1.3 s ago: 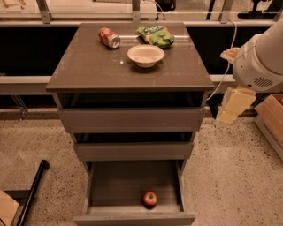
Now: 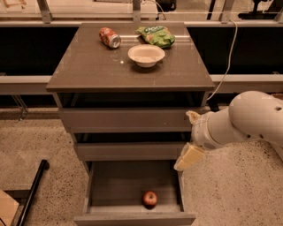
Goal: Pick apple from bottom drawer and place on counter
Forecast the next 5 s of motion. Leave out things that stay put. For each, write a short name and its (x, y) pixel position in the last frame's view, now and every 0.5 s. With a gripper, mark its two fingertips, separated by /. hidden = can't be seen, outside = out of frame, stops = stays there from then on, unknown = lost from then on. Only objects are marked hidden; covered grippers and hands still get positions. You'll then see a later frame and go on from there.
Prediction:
robot gripper with yellow fingers: (176, 169)/(187, 113) (172, 170)/(183, 115) (167, 180)/(175, 128) (166, 189)/(171, 140) (168, 191)/(171, 145) (168, 193)/(170, 149) (162, 195)/(165, 154) (156, 197)/(161, 159) (153, 201)/(160, 165) (150, 204)/(159, 170) (149, 204)/(160, 174)

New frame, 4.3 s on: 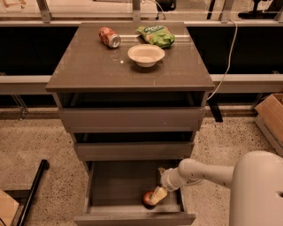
red apple: (150, 198) (150, 198) (150, 198) (150, 198) (150, 198) (149, 200) (148, 203) (148, 205) (149, 207) (151, 206) (152, 206)
robot gripper with yellow fingers: (150, 203)/(159, 169) (149, 204)/(160, 173) (146, 205)/(158, 177) (142, 205)/(155, 180) (141, 204)/(152, 185) (141, 204)/(150, 190) (140, 205)/(147, 194) (143, 202)/(146, 195) (145, 198)/(145, 195) (141, 202)/(149, 191) (140, 211)/(157, 187)

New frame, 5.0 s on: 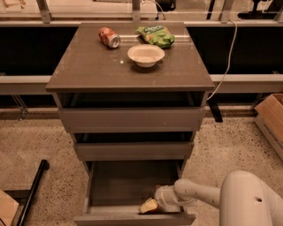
red apple: (152, 206) (152, 206) (152, 206) (152, 206) (152, 206) (153, 206) (153, 206) (152, 203) (150, 196) (151, 189) (148, 184)
robot gripper with yellow fingers: (140, 211)/(157, 187) (140, 213)/(157, 190) (140, 210)/(156, 195) (141, 206)/(153, 199) (143, 205)/(150, 201) (144, 205)/(149, 201) (144, 204)/(149, 201) (142, 201)/(148, 196) (140, 194)/(146, 187) (140, 189)/(148, 178) (136, 185)/(145, 172)

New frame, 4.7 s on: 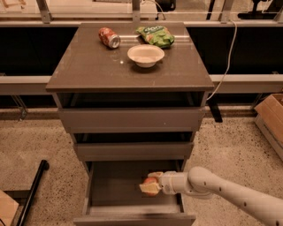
red apple: (151, 187) (147, 183) (142, 178) (140, 173) (145, 160) (149, 141) (150, 115) (151, 98) (155, 92) (164, 83) (173, 73)
robot gripper with yellow fingers: (140, 187)/(148, 175) (135, 185)/(143, 171) (129, 182)/(139, 166) (126, 179)/(136, 161) (131, 166)/(140, 147) (135, 147)/(142, 128) (135, 122)/(143, 101) (135, 106)/(143, 83) (139, 99)/(147, 78) (147, 88)/(157, 69) (157, 77)/(167, 59)

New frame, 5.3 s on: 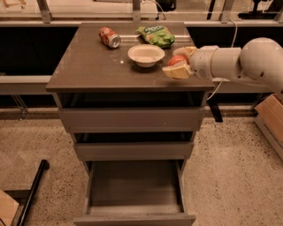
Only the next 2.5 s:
red apple: (179, 67) (179, 63) (179, 62) (178, 62) (178, 62) (171, 61)
robot gripper with yellow fingers: (163, 69)/(173, 53) (163, 64)/(175, 49) (164, 63)/(175, 49) (163, 63)/(176, 49) (163, 63)/(177, 49) (160, 75)/(185, 46)

